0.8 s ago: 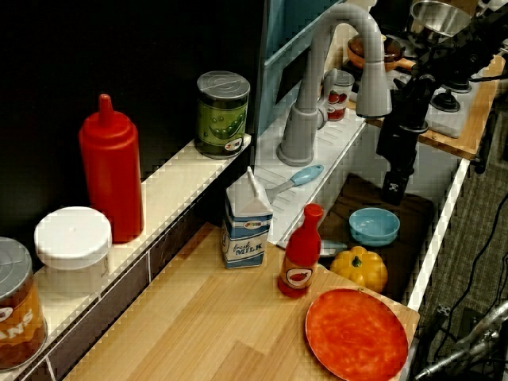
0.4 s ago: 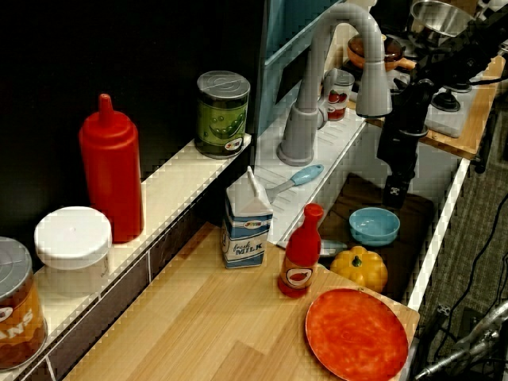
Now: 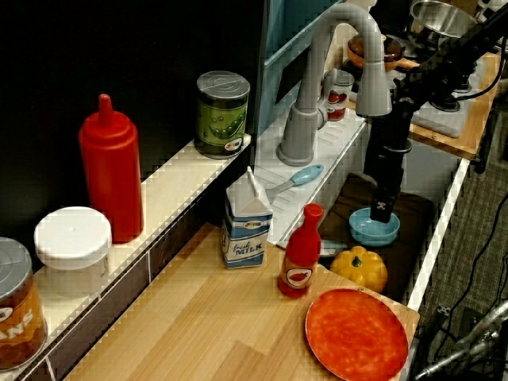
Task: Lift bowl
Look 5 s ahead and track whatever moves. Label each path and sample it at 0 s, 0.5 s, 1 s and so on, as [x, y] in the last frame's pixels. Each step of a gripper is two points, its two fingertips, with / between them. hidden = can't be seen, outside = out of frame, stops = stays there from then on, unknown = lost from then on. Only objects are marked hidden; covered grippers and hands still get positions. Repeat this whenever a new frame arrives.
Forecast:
light blue bowl: [374, 226] [375, 227] [375, 227] [379, 228] [384, 230] [391, 229] [402, 215] [412, 190] [420, 159] [429, 128] [445, 111]
black robot gripper: [379, 221]/[384, 202] [380, 234]/[385, 216] [380, 248]/[386, 229] [380, 255]/[386, 237] [381, 258]/[385, 243] [383, 258]/[387, 244] [394, 242]/[397, 229] [404, 216]/[407, 204] [413, 185]/[416, 174] [421, 154]/[425, 143] [438, 137]/[440, 126]

